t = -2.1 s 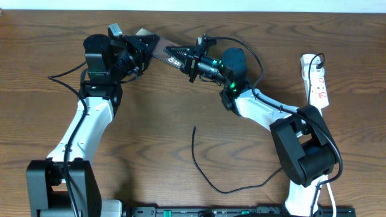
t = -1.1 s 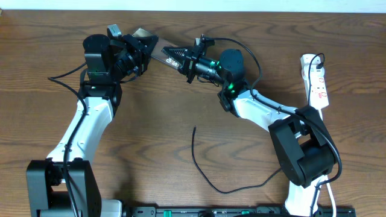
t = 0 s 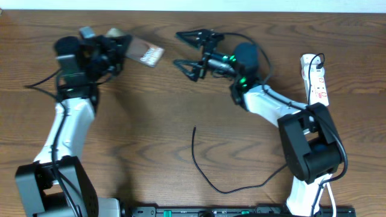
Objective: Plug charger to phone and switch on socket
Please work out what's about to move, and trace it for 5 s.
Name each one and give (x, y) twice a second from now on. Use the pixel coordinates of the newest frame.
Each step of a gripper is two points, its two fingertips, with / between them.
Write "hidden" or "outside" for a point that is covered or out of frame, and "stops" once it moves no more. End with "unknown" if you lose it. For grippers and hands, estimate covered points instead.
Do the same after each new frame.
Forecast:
Galaxy smartphone: (134, 48) (110, 53) (101, 59) (98, 62) stops
robot's left gripper: (126, 38)/(126, 37) (96, 48)/(95, 47) (98, 50)/(98, 50) stops
robot's right gripper: (180, 35)/(176, 60) (189, 59)/(193, 79) (183, 91)/(204, 103) (191, 112)/(218, 117) (183, 130)/(211, 130) (190, 133)/(215, 134) (191, 135)/(215, 135) (195, 136)/(213, 138) (196, 137)/(211, 139) (194, 135)/(211, 137) (196, 133)/(212, 136)

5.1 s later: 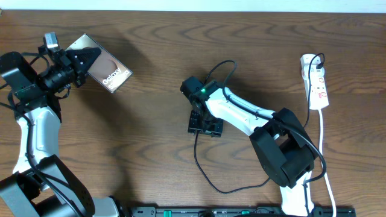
black charger cable: (269, 179) (269, 179) (269, 179) (269, 179) (270, 179) (271, 181) (273, 183) (274, 184) (276, 185) (272, 182) (256, 168)
robot's right gripper: (196, 133)/(212, 136) (198, 133)/(210, 135) (201, 133)/(207, 134) (202, 133)/(205, 134) (202, 133)/(205, 134) (202, 134)/(203, 134) (203, 136)/(203, 136) (204, 138)/(204, 138) (204, 140)/(204, 140) (193, 137)/(193, 137) (158, 128)/(158, 128)

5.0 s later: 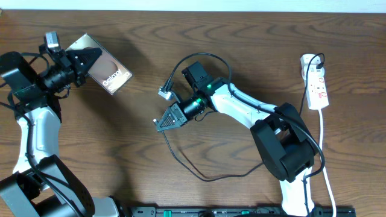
Galaxy smartphone: (99, 63) (101, 65) (111, 67) (117, 67) (118, 67) (118, 67) (121, 67) (124, 67) stops
black charger cable: (256, 168) (252, 162) (249, 156) (248, 152) (248, 151) stops
robot's left gripper: (101, 52)/(100, 51) (104, 54)/(103, 54) (119, 54)/(118, 54) (124, 55)/(124, 55) (124, 55)/(124, 55) (124, 55)/(124, 55) (124, 55)/(124, 55) (130, 55)/(130, 55) stops
robot's right gripper: (158, 128)/(158, 128) (154, 128)/(154, 128) (148, 119)/(148, 119) (145, 113)/(145, 113) (145, 112)/(145, 112) (148, 107)/(148, 107) (145, 110)/(145, 110) (145, 109)/(145, 109) (145, 109)/(145, 109) (146, 108)/(146, 108) (148, 105)/(148, 105)

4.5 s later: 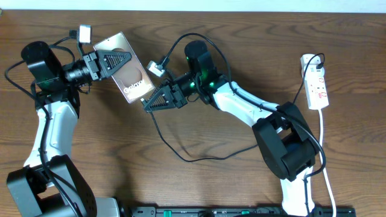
Galaxy smartphone: (125, 68) (125, 68) (125, 68) (125, 68) (125, 68) (124, 68) (125, 67) (126, 67) (127, 67) (123, 68) (119, 87)
robot's left gripper: (130, 56)/(130, 56) (130, 56)/(130, 56) (130, 56)/(130, 56) (130, 56)/(131, 56) (130, 56)/(131, 56) (130, 56)/(130, 56) (130, 56)/(130, 56) (132, 56)/(132, 56) (133, 56)/(134, 56) (131, 57)/(131, 57) (118, 76)/(118, 75)
robot's right gripper: (146, 108)/(146, 108) (148, 105)/(148, 105) (147, 107)/(147, 107) (146, 106)/(146, 106) (146, 105)/(146, 105) (145, 104)/(145, 104) (145, 103)/(145, 103) (146, 103)/(146, 103) (147, 103)/(146, 100) (150, 101)/(148, 95) (162, 90)/(160, 85)

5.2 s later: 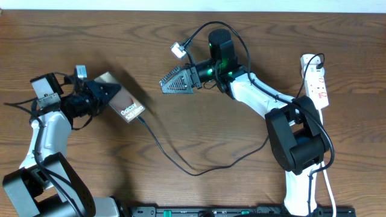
Galaxy smartphone: (118, 97) (120, 107) (122, 117) (124, 122) (126, 121) (128, 121) (130, 121) (131, 122) stops
black charger cable: (250, 154) (251, 157) (252, 160) (253, 163) (254, 163) (254, 164) (255, 166) (255, 168) (256, 169) stops
robot's left gripper: (118, 88)/(118, 88) (118, 101)/(118, 100) (118, 107)/(118, 107) (122, 115)/(123, 114) (122, 116)/(123, 113) (122, 117)/(125, 112) (122, 119)/(127, 111) (123, 121)/(128, 112) (124, 123)/(128, 114) (123, 127)/(128, 117) (123, 129)/(128, 119)
robot's right gripper: (163, 89)/(161, 84) (161, 90)/(169, 91) (170, 90)/(185, 91) stops

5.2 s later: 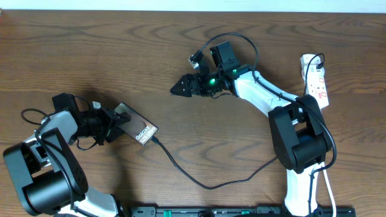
robot's left gripper: (124, 130)/(128, 120) (124, 132)/(129, 122) (124, 133)/(129, 122) (124, 133)/(128, 123) (113, 122)/(119, 113) (106, 101)/(121, 93) (104, 82)/(121, 73) (107, 71)/(133, 60) (102, 71)/(129, 59) (102, 72)/(129, 60) (102, 75)/(129, 63)
robot's right gripper: (172, 91)/(188, 92) (172, 91)/(188, 92) (172, 91)/(188, 92) (172, 91)/(188, 92) (172, 91)/(188, 92) (197, 82)/(215, 86) (265, 26)/(295, 31) (360, 35)/outside (362, 54)/(384, 71) (340, 63)/(358, 74) (321, 58)/(343, 63)

